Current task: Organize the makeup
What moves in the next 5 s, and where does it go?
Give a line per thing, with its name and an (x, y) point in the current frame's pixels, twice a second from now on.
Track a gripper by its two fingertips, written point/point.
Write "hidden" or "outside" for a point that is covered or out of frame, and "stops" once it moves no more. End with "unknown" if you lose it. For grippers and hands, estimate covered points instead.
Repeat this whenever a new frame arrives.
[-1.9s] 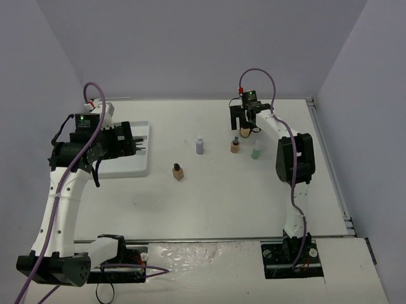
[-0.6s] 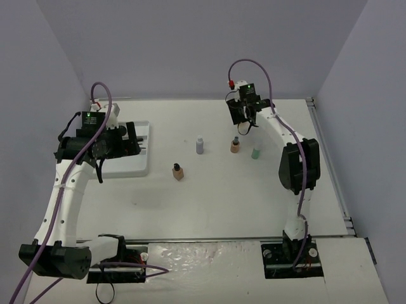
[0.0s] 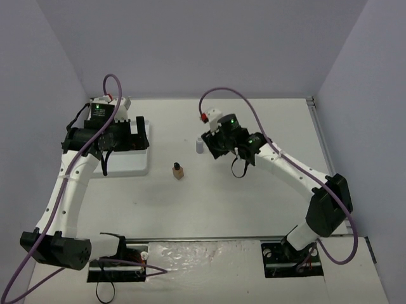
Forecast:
round beige powder jar: hidden hidden hidden (215, 181) (215, 181) (215, 181) (215, 181) (215, 177) (172, 135) (145, 122) (138, 126)
robot's left gripper: (126, 147)/(149, 146) (136, 148)/(160, 150) (143, 150)/(166, 152) (155, 152)/(177, 157) (194, 164)/(214, 175) (207, 176)/(224, 188) (211, 180)/(222, 188) (212, 179)/(221, 185) (168, 121)/(180, 122) (138, 122)/(149, 122) (134, 127)/(143, 126)
robot's right gripper: (211, 150)/(220, 143) (212, 185)/(221, 179) (210, 185)/(221, 177) (212, 176)/(231, 165) (255, 149)/(281, 147) (264, 152)/(291, 151) (266, 151)/(293, 150) (266, 151)/(293, 150) (264, 149)/(292, 147) (259, 151)/(286, 147) (257, 152)/(283, 147)

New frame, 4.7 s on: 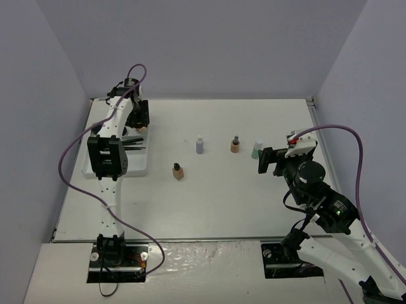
square foundation bottle with black cap: (178, 171) (178, 171) (178, 171) (178, 171) (178, 171) (178, 171) (178, 171) (178, 171) (161, 160) (115, 154) (97, 157)
robot's left gripper: (137, 127)/(147, 126) (133, 127)/(142, 126) (130, 131)/(144, 130) (134, 116)/(155, 117) (172, 158)/(190, 166) (174, 165)/(187, 171) (175, 167)/(185, 172) (175, 170)/(181, 172) (165, 164)/(170, 166) (104, 153)/(110, 152) (96, 159)/(102, 158)
robot's right gripper: (258, 151)/(285, 147) (256, 152)/(283, 147) (254, 153)/(281, 148) (251, 154)/(276, 148) (250, 155)/(276, 148) (250, 155)/(276, 148) (250, 155)/(276, 149) (251, 156)/(276, 149) (251, 156)/(276, 149) (241, 158)/(265, 149) (234, 161)/(256, 149)

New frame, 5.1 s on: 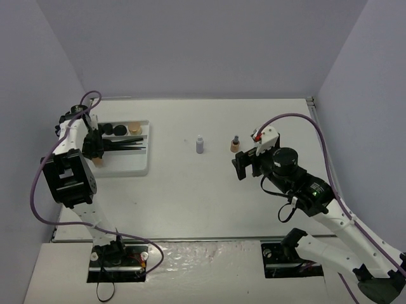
lavender bottle with white cap: (200, 144) (200, 144) (200, 144) (200, 144) (200, 144) (200, 144) (200, 144) (200, 144) (200, 145) (192, 146) (162, 148)
robot's left gripper: (96, 158)/(101, 158) (93, 156)/(99, 155) (91, 154)/(97, 153) (88, 154)/(101, 153) (90, 128)/(112, 127) (172, 113)/(191, 121) (193, 133)/(209, 141) (196, 137)/(206, 142) (201, 141)/(205, 143) (193, 141)/(197, 143) (136, 141)/(141, 141)

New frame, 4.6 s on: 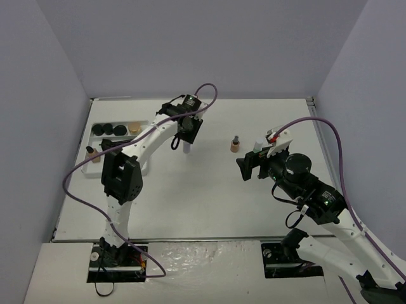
lavender bottle with white cap: (187, 144) (158, 149) (130, 153) (104, 157) (105, 153) (107, 151) (107, 151) hidden hidden hidden hidden
robot's left gripper: (187, 140)/(190, 142) (125, 147)/(130, 146) (103, 157)/(107, 156) (103, 155)/(107, 154) (104, 151)/(108, 149) (103, 150)/(111, 147) (99, 146)/(115, 140) (153, 121)/(171, 122) (150, 143)/(169, 145) (137, 160)/(156, 162) (137, 163)/(156, 165)
robot's right gripper: (237, 160)/(260, 150) (233, 160)/(255, 149) (230, 161)/(252, 150) (231, 163)/(253, 152) (231, 163)/(253, 152) (232, 163)/(253, 152) (231, 163)/(253, 152) (231, 161)/(254, 152) (247, 146)/(268, 147) (248, 144)/(266, 147) (251, 146)/(260, 147)

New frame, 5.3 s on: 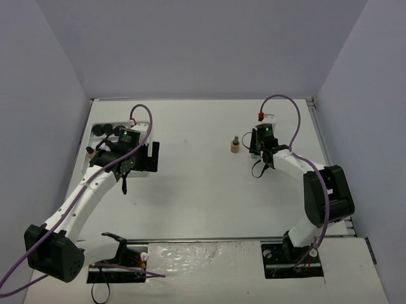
green bottle with white cap: (256, 149) (225, 155) (194, 165) (186, 168) (185, 168) (185, 168) (185, 168) (185, 168) (185, 168) (185, 168) (164, 155)
robot's left gripper: (137, 163)/(156, 165) (135, 158)/(155, 160) (119, 160)/(140, 160) (118, 163)/(139, 163) (118, 164)/(141, 163) (122, 164)/(145, 164) (146, 162)/(168, 165) (169, 161)/(189, 167) (175, 165)/(190, 169) (183, 166)/(188, 167) (175, 156)/(180, 157)
robot's right gripper: (254, 147)/(259, 147) (226, 153)/(231, 151) (188, 166)/(191, 163) (182, 170)/(186, 166) (182, 174)/(188, 166) (180, 178)/(192, 163) (201, 162)/(219, 145) (225, 164)/(248, 152) (232, 163)/(255, 152) stops

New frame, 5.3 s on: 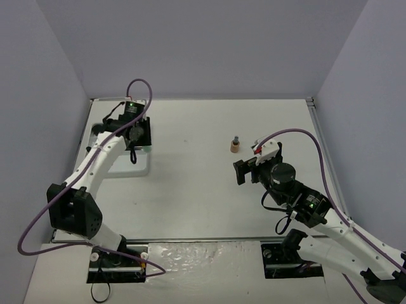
green bottle with white cap: (145, 143) (124, 147) (123, 150) (123, 151) (122, 151) (122, 151) (122, 151) (122, 151) (122, 151) hidden hidden
robot's left gripper: (143, 143)/(148, 143) (122, 147)/(127, 146) (120, 149)/(125, 148) (120, 149)/(125, 147) (116, 150)/(128, 147) (106, 142)/(127, 137) (112, 149)/(136, 145) (114, 164)/(138, 161) (114, 166)/(138, 163) (121, 166)/(144, 164) (129, 164)/(152, 164)
robot's right gripper: (234, 163)/(258, 152) (234, 164)/(257, 152) (235, 164)/(259, 152) (235, 163)/(259, 152) (235, 164)/(258, 153) (240, 155)/(264, 150) (232, 148)/(251, 146) (226, 148)/(239, 145) (228, 146)/(234, 145) (202, 165)/(207, 161) (191, 178)/(194, 174)

